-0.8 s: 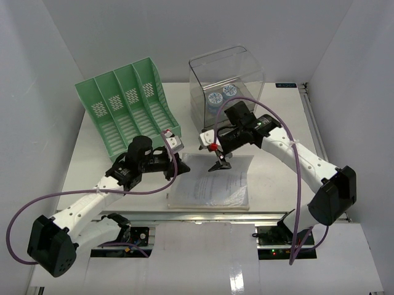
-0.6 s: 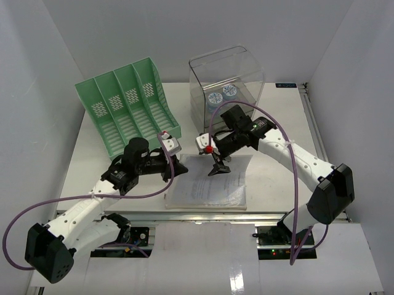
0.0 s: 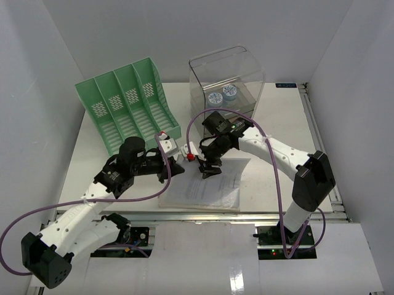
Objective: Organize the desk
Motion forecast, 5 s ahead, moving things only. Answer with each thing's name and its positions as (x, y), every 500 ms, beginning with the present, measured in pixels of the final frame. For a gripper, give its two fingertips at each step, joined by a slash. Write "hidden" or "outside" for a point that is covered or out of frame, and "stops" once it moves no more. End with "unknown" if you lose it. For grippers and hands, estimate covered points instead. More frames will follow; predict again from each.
translucent document pouch: (204, 183) (201, 181) (191, 172) (161, 115) (140, 74) (136, 64) (136, 59) (135, 53) (126, 67) (122, 73) (120, 82)
robot's left gripper: (184, 169)/(184, 169) (182, 167)/(183, 167) (156, 136)/(172, 156) (120, 138)/(141, 153) (113, 144)/(134, 156) (110, 148)/(131, 159) (115, 152)/(135, 163) (114, 156)/(135, 166) (111, 158)/(131, 167) (111, 161)/(131, 169) (104, 161)/(123, 168)
robot's right gripper: (203, 178)/(197, 166) (200, 170)/(200, 170) (194, 163)/(194, 163) (169, 118)/(169, 118) (153, 68)/(153, 68) (149, 66)/(149, 66) (150, 65)/(151, 65) (151, 56)/(151, 56) (141, 67)/(142, 67) (138, 74)/(138, 74) (131, 85)/(132, 84)

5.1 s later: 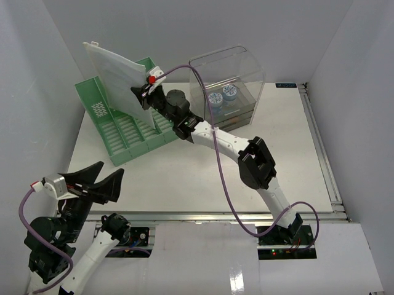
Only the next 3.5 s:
translucent document pouch: (119, 84) (116, 94) (116, 90) (115, 95) (115, 103) stops
robot's left gripper: (102, 161)/(122, 167) (103, 161)/(121, 167) (105, 161)/(123, 167) (106, 162)/(124, 168) (109, 163)/(127, 169) (116, 164)/(131, 170) (142, 157)/(157, 163) (159, 166)/(173, 175)
robot's right gripper: (132, 88)/(132, 88) (124, 98)/(124, 98) (121, 94)/(122, 94) (121, 101)/(122, 100) (115, 117)/(129, 104) (146, 112)/(150, 87) (236, 134)/(250, 118) (258, 150)/(278, 142)

